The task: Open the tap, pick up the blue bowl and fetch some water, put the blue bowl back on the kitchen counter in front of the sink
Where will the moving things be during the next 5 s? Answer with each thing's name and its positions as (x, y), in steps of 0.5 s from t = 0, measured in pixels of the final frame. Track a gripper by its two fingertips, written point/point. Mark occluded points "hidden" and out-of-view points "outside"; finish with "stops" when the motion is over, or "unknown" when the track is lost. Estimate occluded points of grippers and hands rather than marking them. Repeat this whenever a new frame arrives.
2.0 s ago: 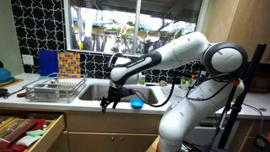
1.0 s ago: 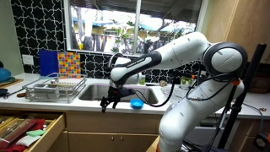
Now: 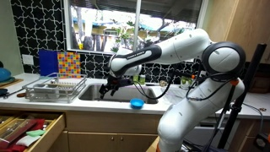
gripper: (111, 96)/(102, 98) (111, 96)/(102, 98) (111, 95)/(102, 98) (115, 76)/(106, 78) (118, 70)/(109, 71) (125, 71)/(116, 73) (135, 72)/(127, 72) (135, 72)/(127, 71) (136, 73)/(128, 73) (135, 73)/(128, 73) (133, 73)/(125, 73)

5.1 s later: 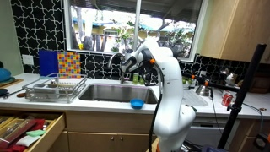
gripper: (133, 74)/(125, 73) (134, 73)/(127, 73) (134, 73)/(127, 73) (135, 73)/(128, 73) (137, 73)/(130, 74) (138, 73)/(131, 74) (135, 75)/(128, 76) (133, 79)/(125, 80) (135, 81)/(127, 82) (130, 84)/(122, 85) (127, 90)/(117, 91)

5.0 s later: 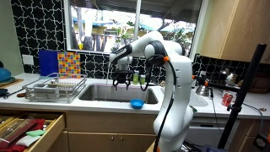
blue bowl: (137, 103) (137, 103) (137, 103) (137, 103) (137, 103) (136, 101) (130, 96) (123, 92) (119, 89) (114, 86) (110, 85)
gripper: (127, 90)/(117, 91) (131, 97)/(121, 98) (136, 97)/(126, 98) (138, 100)/(128, 101) (136, 103)/(131, 103) (131, 101)/(131, 101) (126, 95)/(125, 96) (120, 93)/(119, 93) (118, 90)/(117, 90) (111, 88)/(111, 88) (109, 87)/(108, 87)

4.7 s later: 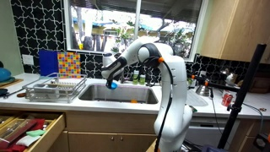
blue bowl: (112, 85) (110, 85) (108, 85) (109, 87) (110, 87) (111, 92) (110, 96) (109, 99) (108, 101) stops
gripper: (110, 88)/(110, 88) (108, 86)/(108, 87) (107, 86)/(107, 87) (108, 89)/(108, 89) (109, 88)/(109, 88) (108, 93)/(108, 93) (105, 98)/(105, 98) (104, 101)/(104, 101) (104, 103)/(103, 103) (104, 101)/(101, 103) (106, 96)/(97, 100)

